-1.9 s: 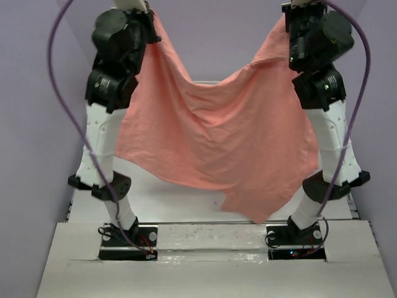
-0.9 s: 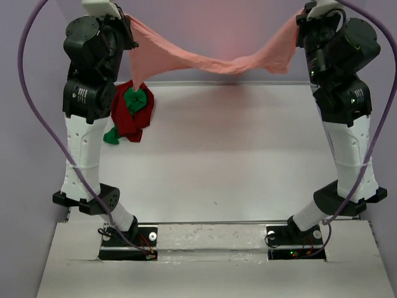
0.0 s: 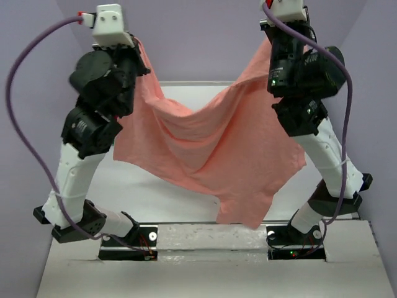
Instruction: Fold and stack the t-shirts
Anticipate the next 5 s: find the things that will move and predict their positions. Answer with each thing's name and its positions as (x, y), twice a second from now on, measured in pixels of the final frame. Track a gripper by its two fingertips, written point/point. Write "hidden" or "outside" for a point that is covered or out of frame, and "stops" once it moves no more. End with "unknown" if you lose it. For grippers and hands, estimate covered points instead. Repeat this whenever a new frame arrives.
pink t-shirt: (216, 142) (221, 163) (219, 159) (217, 154) (215, 149) stops
robot's left gripper: (139, 40)/(139, 40) (170, 103)/(170, 103) (169, 91)/(169, 91) (159, 91)/(159, 91) (149, 95)/(149, 95) (144, 92)/(144, 92) (144, 92)/(149, 90) (130, 91)/(147, 85) (135, 87)/(143, 84) (164, 97)/(164, 97) (186, 107)/(186, 107)
robot's right gripper: outside (267, 81)/(267, 81) (271, 87)/(271, 87) (264, 72)/(264, 72) (262, 63)/(262, 63) (275, 72)/(275, 72) (269, 80)/(270, 80) (272, 82)/(290, 79) (273, 103)/(273, 103) (270, 127)/(270, 127) (268, 144)/(268, 144)

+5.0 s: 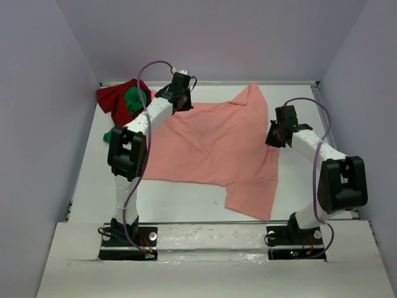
robot's left gripper: (186, 107)/(186, 107) (189, 110)/(189, 110) (189, 112)/(189, 112) (186, 116)/(186, 116) (186, 116)/(186, 116) (186, 107)/(186, 107) (179, 109)/(179, 109) (175, 101)/(175, 101) (164, 110)/(164, 110) (174, 140)/(174, 140) (178, 155)/(178, 155)
robot's right gripper: (268, 143)/(268, 143) (270, 149)/(270, 149) (272, 150)/(272, 150) (277, 162)/(277, 162) (273, 155)/(273, 155) (271, 114)/(271, 114) (265, 116)/(265, 116) (262, 98)/(262, 98) (266, 120)/(266, 120) (242, 149)/(242, 149) (229, 154)/(229, 154)

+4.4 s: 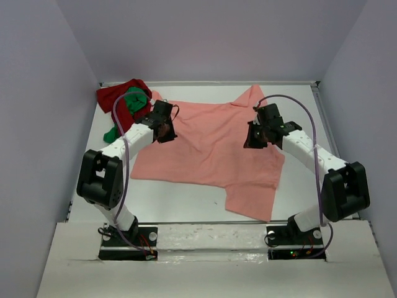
robot's left gripper: (172, 139)/(172, 139) (179, 153)/(179, 153) (173, 145)/(173, 145) (165, 143)/(165, 143) (169, 141)/(169, 141) (181, 122)/(181, 122) (169, 107)/(169, 107) (173, 112)/(173, 112) (176, 115)/(176, 115) (180, 112)/(180, 112) (178, 107)/(178, 107)
robot's right gripper: (244, 146)/(244, 146) (230, 154)/(230, 154) (241, 161)/(243, 161) (247, 188)/(247, 188) (250, 162)/(250, 162) (244, 125)/(244, 125) (263, 96)/(263, 96) (262, 120)/(262, 120) (261, 123)/(261, 123) (256, 110)/(256, 110) (256, 97)/(256, 97)

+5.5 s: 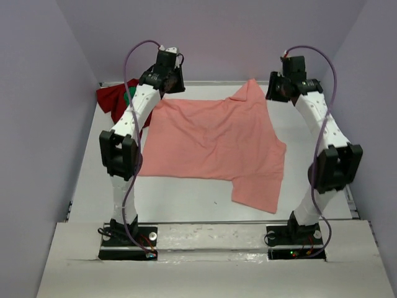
pink t-shirt: (217, 142) (217, 142) (217, 142) (217, 142) (217, 142) (217, 142) (217, 142) (217, 142) (217, 142) (217, 139) (217, 132)
robot's left gripper: (177, 89)/(182, 89) (147, 143)/(151, 142) (146, 139)/(150, 138) (146, 139)/(150, 137) (148, 139)/(152, 138) (147, 141)/(151, 139) (147, 142)/(151, 141) (148, 139)/(152, 138) (150, 139)/(154, 138) (150, 137)/(155, 135) (157, 138)/(161, 137)
robot's right gripper: (266, 97)/(273, 98) (271, 155)/(279, 157) (264, 202)/(270, 205) (246, 204)/(253, 206) (249, 196)/(256, 199) (235, 195)/(241, 196) (234, 196)/(239, 197) (233, 199)/(238, 200) (233, 199)/(236, 200) (232, 186)/(232, 186) (235, 153)/(235, 153)

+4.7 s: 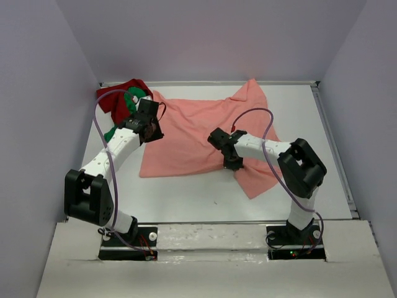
pink t-shirt: (217, 137) (217, 130) stops
robot's left gripper: (154, 137)/(158, 136) (157, 138)/(161, 137) (161, 138)/(165, 137) (168, 137)/(173, 136) (167, 138)/(172, 137) (167, 138)/(172, 137) (167, 138)/(172, 137) (167, 140)/(171, 139) (165, 157)/(172, 155) (157, 173)/(164, 170) (158, 178)/(165, 174)
robot's right gripper: (235, 169)/(235, 169) (236, 143)/(236, 143) (234, 147)/(241, 146) (233, 176)/(239, 176) (231, 177)/(237, 177) (229, 173)/(235, 173) (230, 171)/(236, 170) (232, 170)/(232, 170) (234, 165)/(234, 165) (234, 160)/(234, 160) (237, 160)/(237, 160)

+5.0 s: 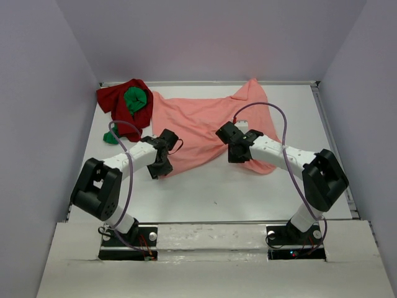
pink t-shirt: (217, 128) (217, 127) (218, 125) (225, 116) (214, 107) (218, 89) (222, 71) (223, 86) (217, 121) (216, 112) (215, 78)
robot's left gripper: (158, 178)/(165, 175) (162, 177)/(165, 176) (167, 160)/(167, 160) (143, 95)/(143, 95) (108, 76)/(108, 76) (113, 36)/(113, 36) (134, 45)/(134, 45) (108, 49)/(108, 49) (110, 55)/(110, 55) (152, 51)/(152, 51) (139, 45)/(139, 45)
robot's right gripper: (237, 160)/(237, 160) (237, 161)/(237, 161) (250, 151)/(250, 151) (293, 83)/(293, 83) (370, 59)/(370, 59) (337, 3)/(337, 3) (308, 13)/(308, 13) (357, 22)/(357, 22) (358, 25)/(358, 25) (283, 21)/(283, 21) (306, 18)/(306, 18)

